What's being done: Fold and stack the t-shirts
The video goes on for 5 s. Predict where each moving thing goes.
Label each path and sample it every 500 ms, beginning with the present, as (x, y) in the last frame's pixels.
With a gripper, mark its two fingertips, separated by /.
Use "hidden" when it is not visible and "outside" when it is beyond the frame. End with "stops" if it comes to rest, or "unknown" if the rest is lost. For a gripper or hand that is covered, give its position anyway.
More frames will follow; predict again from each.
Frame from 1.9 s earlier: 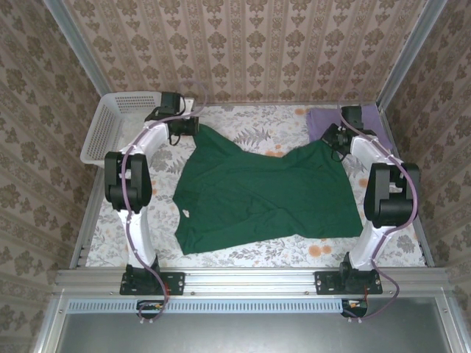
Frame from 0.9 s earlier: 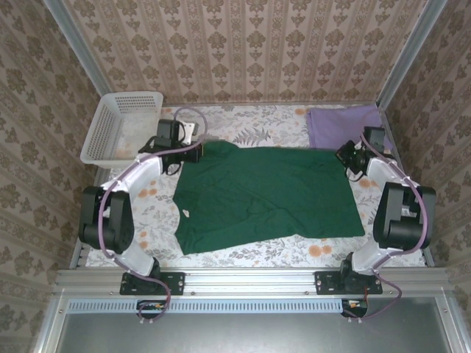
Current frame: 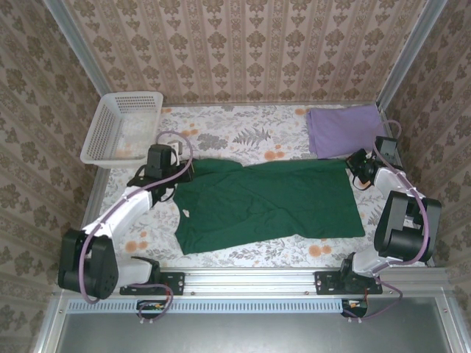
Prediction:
robot's left gripper: (189, 167)/(189, 167) (185, 169)/(185, 169) (183, 187)/(185, 186) (171, 179)/(181, 176) (179, 175)/(195, 167) (190, 176)/(195, 173) (182, 175)/(182, 175) (173, 170)/(184, 165) (205, 163)/(210, 161) (205, 168)/(209, 166) (204, 168)/(208, 166)
robot's right gripper: (349, 163)/(349, 163) (349, 162)/(349, 163) (350, 169)/(350, 169) (357, 180)/(361, 190) (337, 159)/(343, 165) (325, 167)/(330, 171) (332, 170)/(337, 174) (334, 165)/(343, 175) (258, 153)/(267, 157) (221, 167)/(230, 167) (223, 174)/(231, 174)

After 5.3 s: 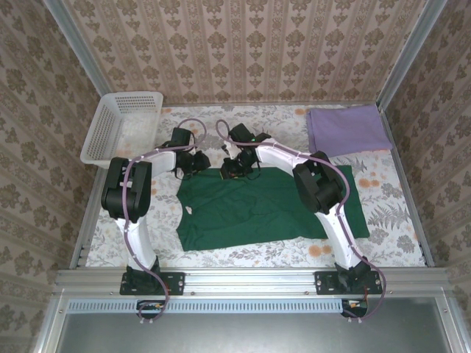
green t-shirt: (269, 205) (269, 205) (269, 205) (269, 205) (269, 205) (269, 205) (269, 205) (269, 205) (269, 205) (270, 204) (266, 195)
robot's left gripper: (204, 168)/(208, 166) (204, 168)/(207, 166) (204, 168)/(207, 166) (204, 168)/(207, 166) (204, 168)/(207, 166) (204, 168)/(207, 166) (203, 167)/(207, 166) (202, 168)/(207, 165) (199, 158)/(207, 156) (208, 188)/(217, 184) (213, 164)/(222, 161)
robot's right gripper: (223, 178)/(228, 177) (226, 181)/(228, 180) (233, 194)/(235, 193) (236, 197)/(244, 194) (222, 186)/(230, 184) (217, 197)/(224, 195) (224, 214)/(230, 212) (239, 192)/(246, 194) (313, 167)/(319, 174) (327, 173)/(334, 181) (299, 188)/(308, 193)

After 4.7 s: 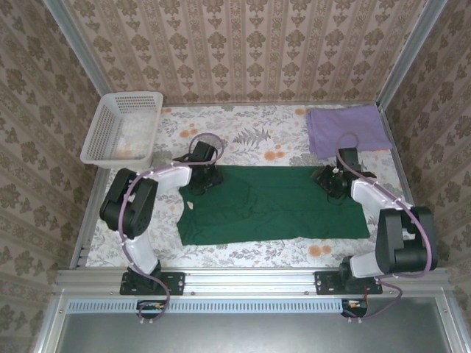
green t-shirt: (270, 204) (264, 188) (262, 184) (264, 183) (268, 179) (265, 179) (259, 185) (255, 185) (251, 184) (246, 184) (241, 183)
robot's left gripper: (210, 184)/(218, 180) (215, 149)/(223, 146) (209, 129)/(219, 126) (203, 183)/(212, 179) (211, 157)/(219, 153) (218, 136)/(228, 133) (219, 135)/(230, 131) (205, 130)/(218, 127) (206, 137)/(214, 134) (220, 128)/(228, 126) (212, 124)/(227, 118)
robot's right gripper: (315, 178)/(323, 186) (287, 200)/(296, 204) (271, 205)/(281, 206) (273, 213)/(284, 213) (267, 211)/(277, 213) (242, 202)/(251, 208) (215, 203)/(225, 210) (235, 209)/(246, 211) (234, 234)/(241, 234) (209, 227)/(217, 231) (211, 219)/(225, 222)

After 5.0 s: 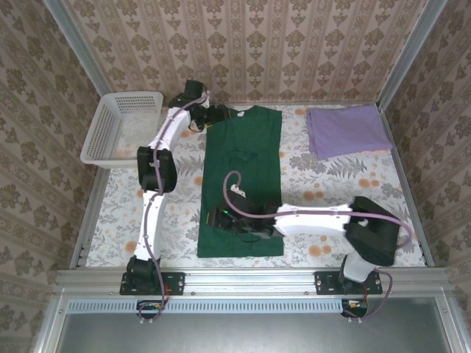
green t-shirt: (241, 183) (241, 183) (241, 183) (241, 183) (241, 183) (241, 183) (244, 187) (245, 171) (244, 162) (244, 157) (244, 157)
robot's left gripper: (212, 124)/(227, 118) (208, 155)/(228, 153) (193, 236)/(208, 235) (198, 246)/(207, 244) (198, 251)/(206, 249) (202, 250)/(202, 250) (203, 254)/(203, 254) (206, 216)/(206, 216) (206, 175)/(206, 175) (208, 160)/(208, 160) (200, 150)/(206, 145)
robot's right gripper: (212, 219)/(225, 221) (278, 219)/(291, 223) (285, 247)/(296, 249) (280, 247)/(291, 249) (273, 249)/(283, 251) (280, 252)/(280, 252) (283, 258)/(284, 258) (284, 225)/(284, 225) (280, 180)/(281, 180) (279, 167)/(279, 167) (278, 159)/(284, 165)

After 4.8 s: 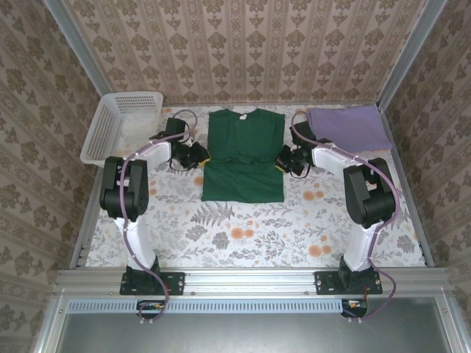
green t-shirt: (244, 157) (244, 157) (244, 157) (241, 166) (238, 178) stops
robot's left gripper: (205, 162)/(208, 159) (200, 143)/(207, 138) (231, 184)/(233, 184) (223, 201)/(227, 201) (212, 216)/(220, 216) (202, 192)/(211, 187) (201, 188)/(214, 181) (213, 184)/(224, 181) (218, 177)/(225, 175) (206, 174)/(216, 170) (233, 187)/(234, 187)
robot's right gripper: (278, 166)/(278, 166) (283, 162)/(290, 169) (268, 192)/(270, 193) (270, 202)/(273, 204) (276, 216)/(281, 218) (262, 198)/(266, 199) (265, 187)/(269, 189) (264, 172)/(268, 175) (266, 180)/(269, 183) (272, 181)/(275, 183) (251, 204)/(252, 205)

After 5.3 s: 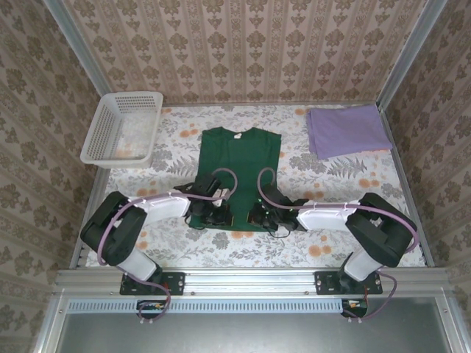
green t-shirt: (237, 181) (238, 182) (240, 183) (241, 184) (241, 184) (241, 184) (245, 189) (249, 195) (252, 201) (252, 192) (252, 183)
robot's left gripper: (229, 224)/(231, 224) (204, 230)/(210, 229) (182, 227)/(191, 222) (196, 236)/(205, 233) (197, 232)/(204, 229) (194, 233)/(203, 230) (198, 232)/(201, 231) (203, 232)/(203, 232) (209, 243)/(209, 243) (210, 231)/(210, 231) (214, 173)/(214, 173)
robot's right gripper: (249, 219)/(250, 220) (255, 223)/(256, 224) (262, 223)/(270, 226) (282, 226)/(292, 230) (282, 232)/(292, 236) (281, 232)/(290, 235) (280, 230)/(286, 232) (284, 230)/(284, 230) (290, 252)/(291, 252) (294, 241)/(294, 242) (295, 195)/(296, 196)

